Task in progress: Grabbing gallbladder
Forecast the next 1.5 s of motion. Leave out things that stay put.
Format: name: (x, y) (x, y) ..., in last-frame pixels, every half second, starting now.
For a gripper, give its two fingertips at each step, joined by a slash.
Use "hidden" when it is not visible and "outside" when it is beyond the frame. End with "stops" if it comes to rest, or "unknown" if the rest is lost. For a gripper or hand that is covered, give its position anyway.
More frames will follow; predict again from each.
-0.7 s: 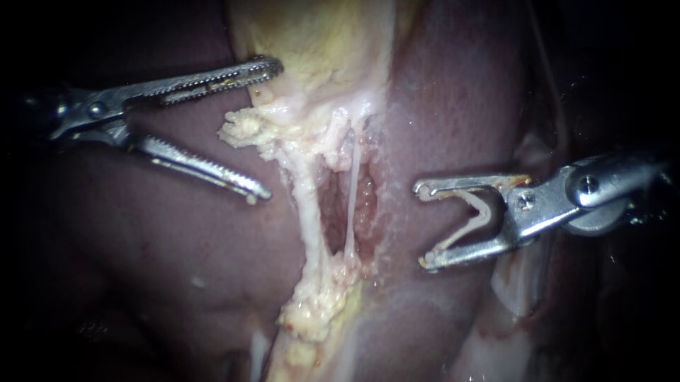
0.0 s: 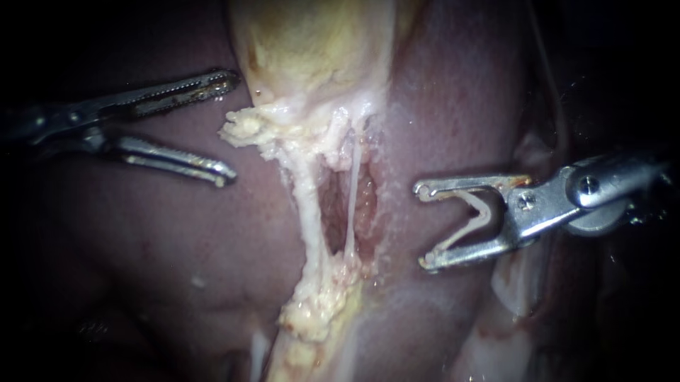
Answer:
yellowish gallbladder: (312, 59) (318, 58) (312, 60) (294, 60)
left gripper: (237, 79)/(234, 178) (276, 104)/(276, 138) (270, 115)/(270, 130) (234, 103)/(232, 115)

